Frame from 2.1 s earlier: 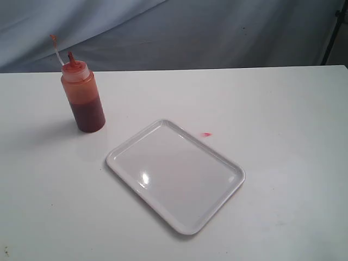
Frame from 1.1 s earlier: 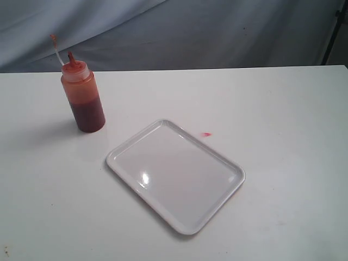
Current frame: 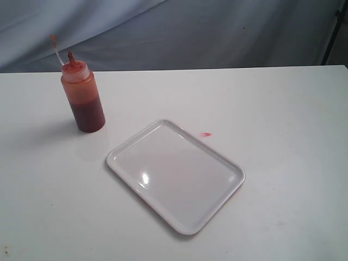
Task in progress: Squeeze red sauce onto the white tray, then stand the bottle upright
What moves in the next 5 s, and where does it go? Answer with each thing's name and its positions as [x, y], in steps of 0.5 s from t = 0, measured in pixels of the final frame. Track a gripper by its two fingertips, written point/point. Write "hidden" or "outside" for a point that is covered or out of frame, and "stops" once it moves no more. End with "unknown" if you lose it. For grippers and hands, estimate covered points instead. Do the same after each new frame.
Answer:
robot's left gripper: outside outside outside outside outside [19, 86]/[23, 86] [11, 122]/[59, 124] [24, 125]/[70, 127] [48, 108]/[89, 113] [53, 106]/[93, 114] [62, 124]/[99, 134]

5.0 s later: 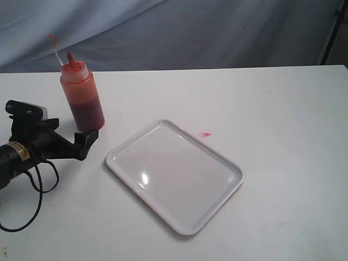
red sauce squeeze bottle: [83, 98] [83, 98] [83, 98] [83, 98] [83, 98] [83, 97] [84, 95] [85, 90] [85, 85] [73, 68] [53, 76]
robot's left gripper: [62, 124]/[99, 134] [70, 119]/[105, 129] [81, 112]/[114, 124] [81, 105]/[114, 116] [79, 102]/[112, 112] [79, 100]/[112, 111] [79, 100]/[112, 111] [89, 103]/[111, 111] [87, 103]/[109, 112] [84, 77]/[108, 95] [79, 77]/[104, 105]

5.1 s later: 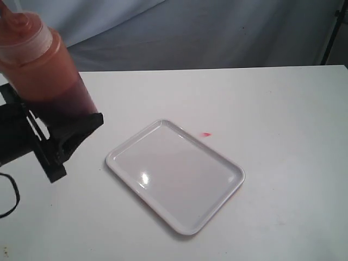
red sauce squeeze bottle: [49, 78] [43, 139] [42, 149] [42, 150] [42, 150] [42, 150] [42, 150] [42, 149] [40, 132] [38, 103] [38, 103]
robot's left gripper: [81, 88]/[105, 118] [83, 141]/[103, 181] [83, 153]/[102, 195] [83, 153]/[102, 195] [83, 153]/[102, 195] [83, 153]/[102, 195] [83, 153]/[102, 195] [84, 154]/[102, 195] [82, 137]/[101, 175] [82, 114]/[101, 148] [81, 114]/[101, 148]

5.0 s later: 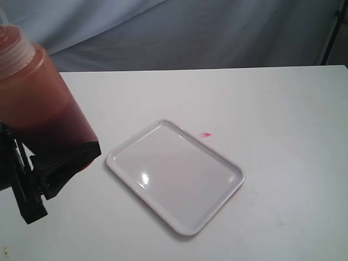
red sauce squeeze bottle: [38, 103] [41, 103] [43, 104] [59, 89] [74, 74] [80, 70] [80, 72] [83, 79] [86, 88] [90, 97] [89, 96]
robot's left gripper: [81, 114]/[101, 148] [75, 115]/[98, 146] [70, 112]/[94, 143] [92, 78]/[118, 112] [77, 69]/[102, 105] [74, 76]/[97, 112] [72, 78]/[95, 114] [73, 77]/[95, 115] [76, 82]/[94, 121] [79, 88]/[91, 130] [70, 75]/[78, 118]
robot's right gripper: outside [338, 105]/[338, 105] [309, 93]/[309, 93] [310, 93]/[310, 93] [309, 95]/[309, 95] [308, 95]/[308, 95] [308, 95]/[308, 95] [308, 95]/[308, 95] [308, 96]/[308, 96] [308, 97]/[308, 97] [303, 90]/[303, 90]

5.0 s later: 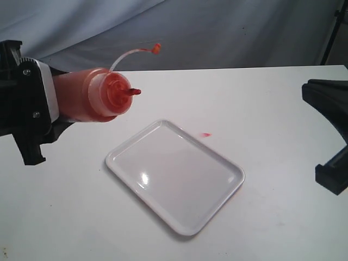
red sauce squeeze bottle: [89, 96] [96, 102] [95, 103] [105, 103] [113, 104] [128, 110] [144, 115] [142, 114] [141, 115] [139, 117] [134, 112]
robot's left gripper: [70, 75]/[78, 118] [82, 80]/[84, 121] [78, 76]/[78, 116] [89, 67]/[84, 106] [93, 73]/[85, 110] [97, 73]/[90, 111] [121, 81]/[112, 119] [120, 81]/[111, 119] [120, 80]/[111, 118] [118, 82]/[108, 120] [116, 79]/[106, 116]
robot's right gripper: [303, 90]/[303, 90] [278, 82]/[278, 82] [277, 63]/[277, 63] [277, 59]/[277, 59] [276, 59]/[276, 59] [220, 110]/[238, 88] [190, 132]/[219, 88] [156, 112]/[183, 70] [133, 139]/[152, 99] [130, 148]/[148, 107] [120, 149]/[140, 102]

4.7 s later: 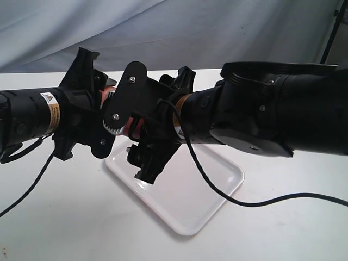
red sauce squeeze bottle: [139, 118] [131, 108] [129, 109] [126, 108] [126, 107] [126, 107] [124, 107] [121, 108] [119, 109] stops
robot's left gripper: [118, 82]/[108, 120] [107, 64]/[98, 104] [111, 67]/[100, 107] [101, 71]/[89, 110] [101, 70]/[90, 109] [100, 70]/[90, 109] [101, 70]/[90, 109] [96, 70]/[85, 109] [93, 70]/[82, 109] [93, 73]/[83, 112] [87, 66]/[79, 107]
robot's right gripper: [128, 152]/[147, 106] [115, 142]/[133, 92] [106, 133]/[128, 85] [100, 133]/[123, 88] [107, 123]/[132, 81] [106, 125]/[134, 82] [103, 126]/[138, 80] [93, 145]/[122, 93] [86, 146]/[111, 91] [99, 129]/[122, 87] [98, 126]/[121, 87]

